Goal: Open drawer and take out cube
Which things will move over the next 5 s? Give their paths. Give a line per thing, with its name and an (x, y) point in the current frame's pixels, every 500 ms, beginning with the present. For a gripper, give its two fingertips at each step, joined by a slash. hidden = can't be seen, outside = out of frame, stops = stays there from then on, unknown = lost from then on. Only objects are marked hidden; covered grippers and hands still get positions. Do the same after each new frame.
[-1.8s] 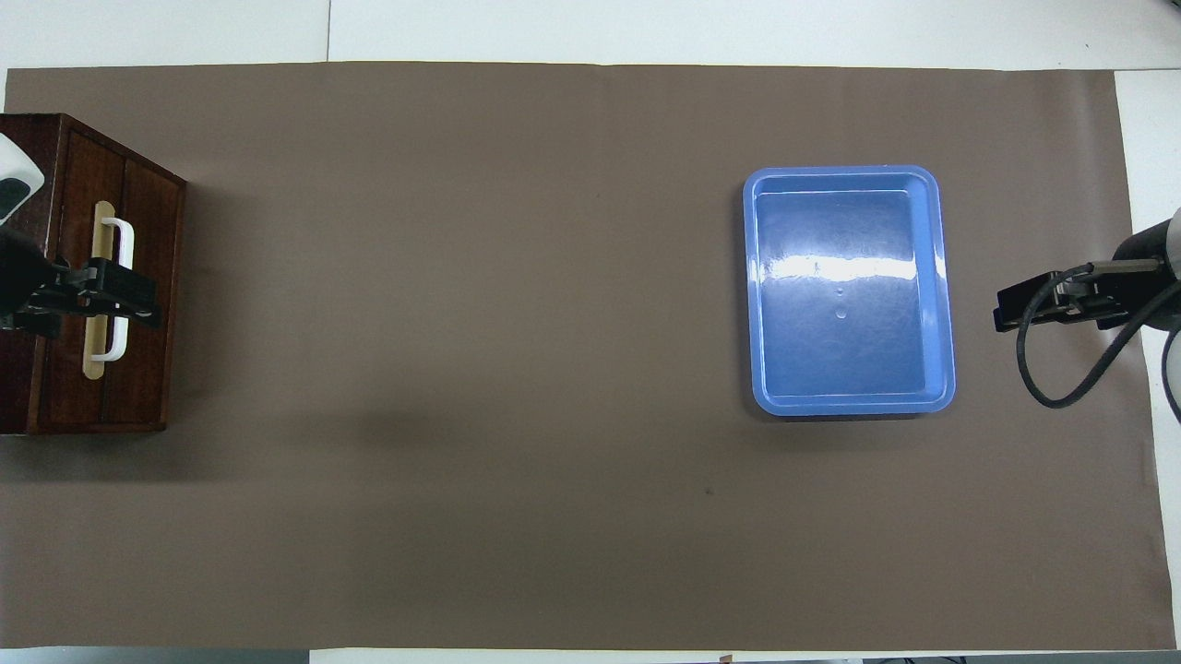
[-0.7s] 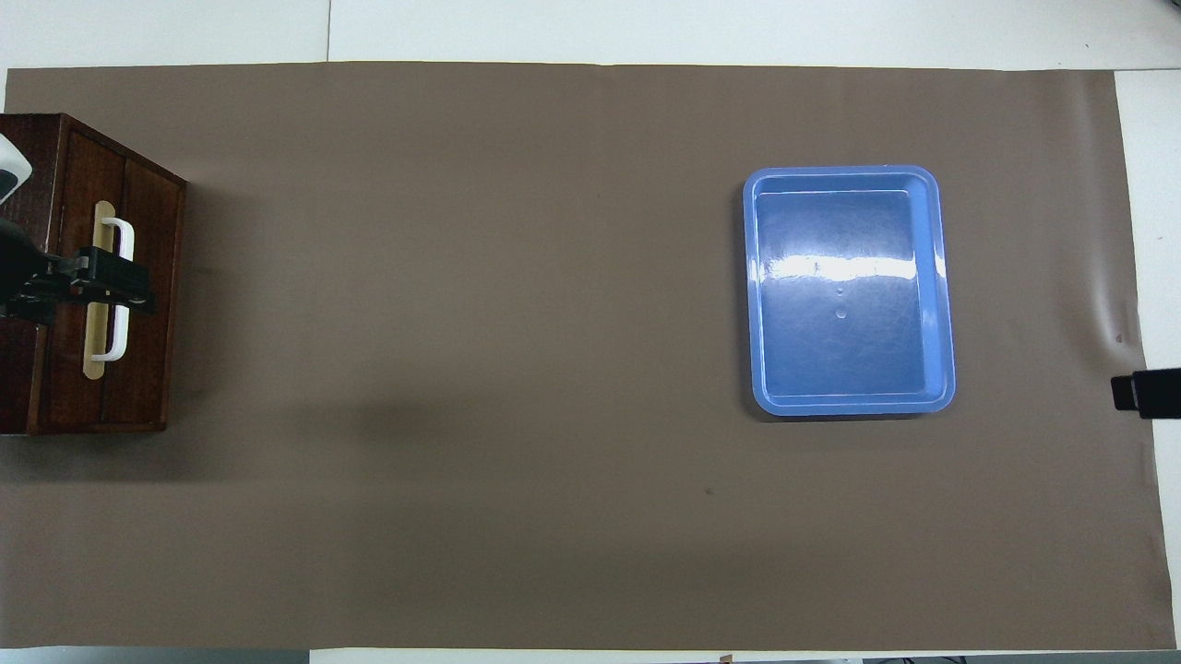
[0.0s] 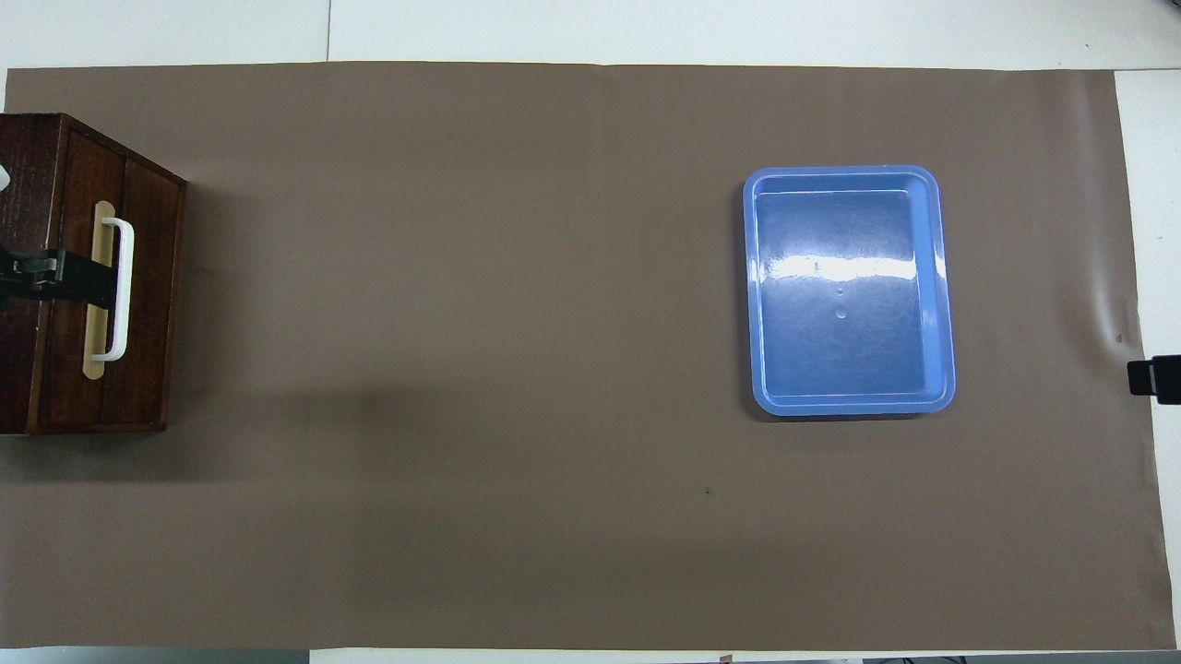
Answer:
wooden drawer with white handle: (33, 278) (33, 278) (33, 278) (33, 278) (33, 278) (33, 278) (94, 278) (129, 278) stops
robot's left gripper: (106, 295)/(6, 297) (111, 292)/(8, 279) (144, 302)/(51, 286) (184, 300)/(98, 285) (191, 308)/(108, 293) (208, 307)/(126, 295) (289, 300)/(210, 289) (334, 300)/(255, 290) (339, 296)/(260, 289) (345, 291)/(266, 286) (246, 213)/(163, 251)
robot's right gripper: outside/(1143, 377) outside/(1169, 385) outside outside/(1080, 282) (1116, 245)/(1022, 245) (1088, 290)/(1000, 289) (1100, 272)/(1012, 274) (1069, 255)/(980, 238) (957, 259)/(885, 214) (856, 279)/(818, 202) (800, 278)/(778, 194)

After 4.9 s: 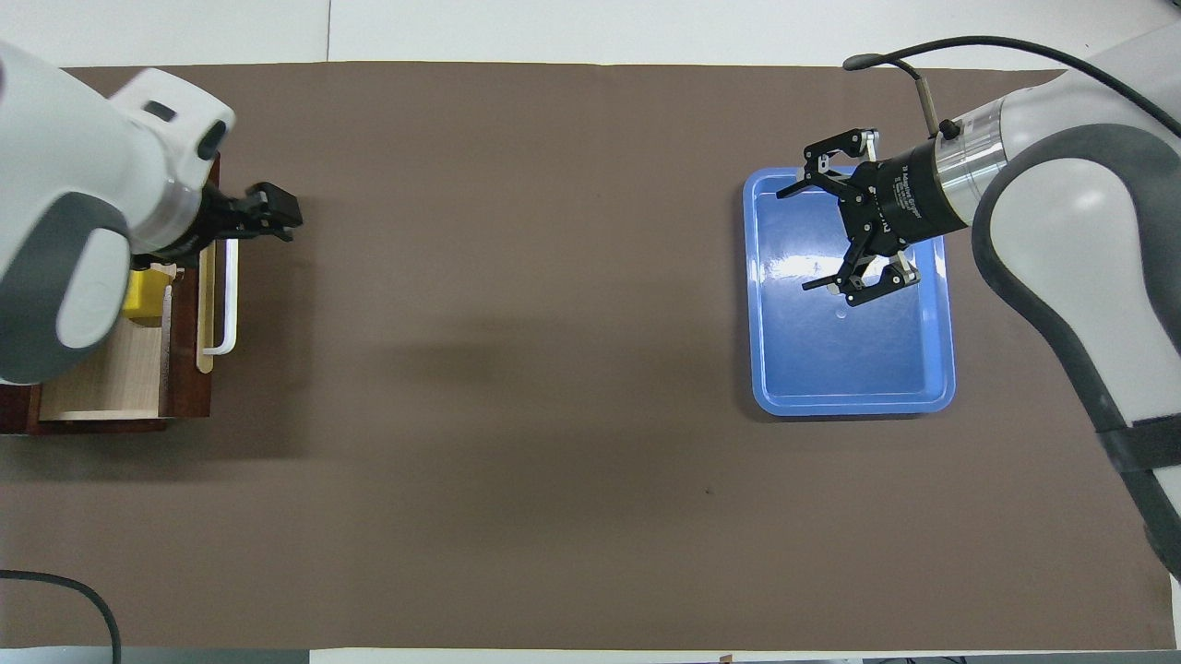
yellow cube: (131, 291) (131, 291) (131, 291) (131, 291) (108, 273) (101, 251) (257, 256) (453, 321) (513, 351) stops
robot's left gripper: (276, 226)/(190, 254) (106, 190)/(70, 272) (106, 234)/(104, 311) (106, 242)/(114, 315) (119, 258)/(126, 305) (62, 225)/(68, 274) (239, 219)/(249, 269) (441, 304)/(447, 352) (491, 326)/(499, 374) stops
robot's right gripper: (806, 280)/(782, 197) (757, 289)/(740, 207) (754, 298)/(737, 216) (761, 306)/(743, 225) (765, 291)/(746, 207) (747, 261)/(721, 182) (691, 277)/(665, 199) (692, 284)/(670, 207) (658, 282)/(641, 203) (624, 296)/(617, 218) (591, 350)/(579, 272)

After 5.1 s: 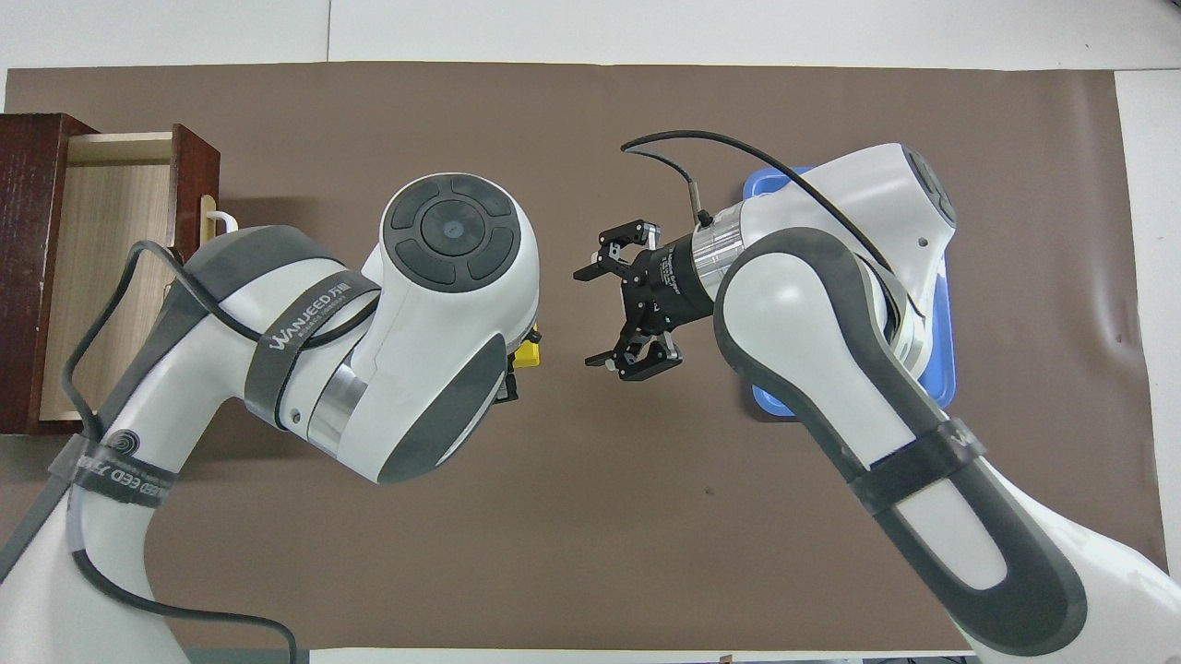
yellow cube: (515, 343) (520, 326) (519, 315) (519, 314) (524, 317) (530, 320) (531, 321) (535, 326) (535, 326) (536, 326) (571, 312)
robot's left gripper: (491, 318)/(500, 365) (496, 301)/(509, 347) (490, 293)/(506, 338) (491, 294)/(507, 339) (497, 296)/(512, 341) (504, 300)/(518, 346) (505, 300)/(518, 346) (510, 302)/(521, 349) (512, 304)/(522, 351) (510, 290)/(522, 362) (424, 255)/(437, 332)
robot's right gripper: (590, 358)/(579, 280) (554, 361)/(548, 282) (533, 364)/(529, 284) (535, 363)/(531, 284) (548, 368)/(536, 288) (554, 368)/(540, 290) (552, 369)/(538, 293) (549, 366)/(537, 296) (545, 351)/(537, 304) (544, 351)/(536, 305) (564, 340)/(557, 293)

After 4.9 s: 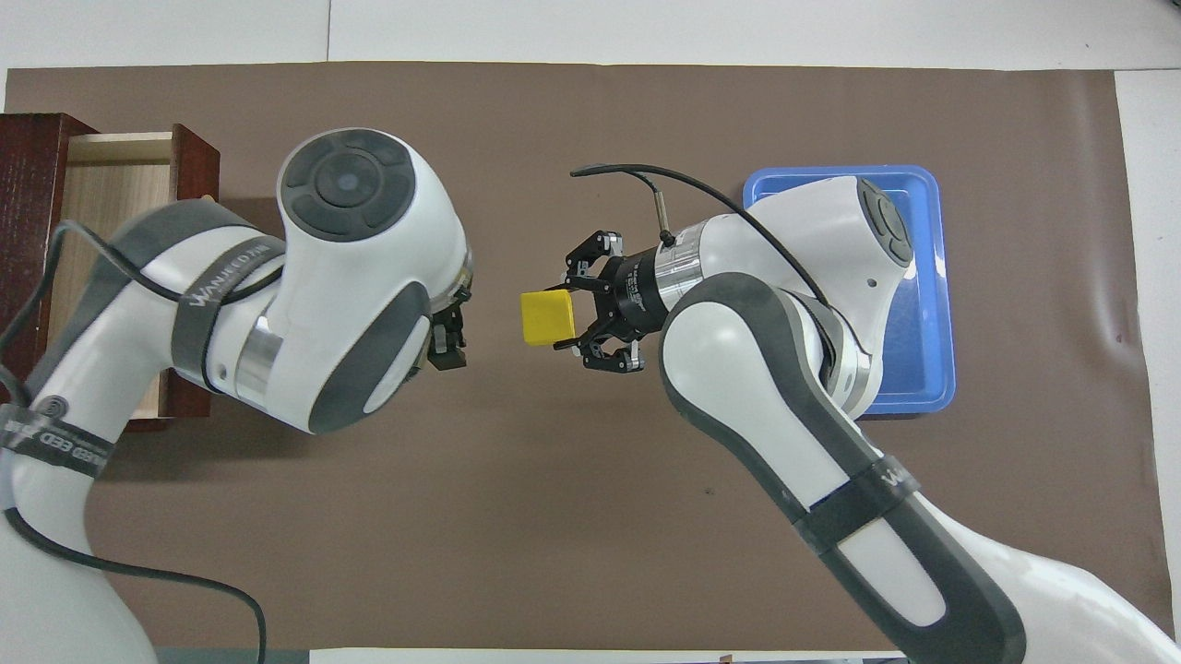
wooden drawer with white handle: (129, 278) (129, 278) (115, 278) (77, 278) (49, 278) (33, 278) stops
yellow cube: (548, 317) (734, 273) (881, 287) (862, 299) (852, 308) stops
robot's left gripper: (450, 263)/(461, 341) (243, 222)/(269, 291) (188, 220)/(205, 291) (142, 224)/(137, 299) (89, 227)/(81, 302) (108, 227)/(89, 302) (139, 252)/(68, 312) (145, 307)/(50, 328) (156, 304)/(58, 315) (161, 304)/(63, 313) (157, 295)/(57, 303)
robot's right gripper: (556, 344)/(548, 297) (737, 295)/(727, 251) (906, 308)/(901, 268) (866, 319)/(861, 281) (853, 332)/(848, 294) (848, 338)/(840, 292) (881, 335)/(865, 269) (982, 336)/(935, 270) (1095, 336)/(1011, 294) (1114, 328)/(1019, 320) (1107, 321)/(1011, 323)

